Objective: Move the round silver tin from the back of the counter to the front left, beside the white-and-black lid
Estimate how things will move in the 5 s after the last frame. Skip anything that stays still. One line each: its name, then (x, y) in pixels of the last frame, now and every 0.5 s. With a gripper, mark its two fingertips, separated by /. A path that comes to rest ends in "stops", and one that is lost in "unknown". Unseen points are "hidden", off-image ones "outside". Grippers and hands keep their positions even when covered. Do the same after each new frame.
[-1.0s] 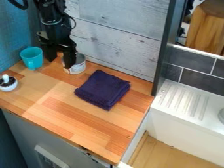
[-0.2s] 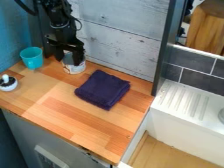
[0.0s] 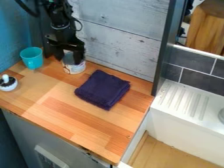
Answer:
round silver tin: (74, 63) (74, 63) (74, 63) (71, 65) (58, 73) (45, 83) (32, 93) stops
black robot gripper: (59, 61)/(77, 65) (59, 58)/(78, 61) (58, 59)/(76, 63) (52, 62)/(70, 66) (32, 71)/(49, 74) (16, 77)/(30, 82) (0, 83)/(11, 90) (48, 76)/(64, 82) (83, 72)/(101, 80) stops

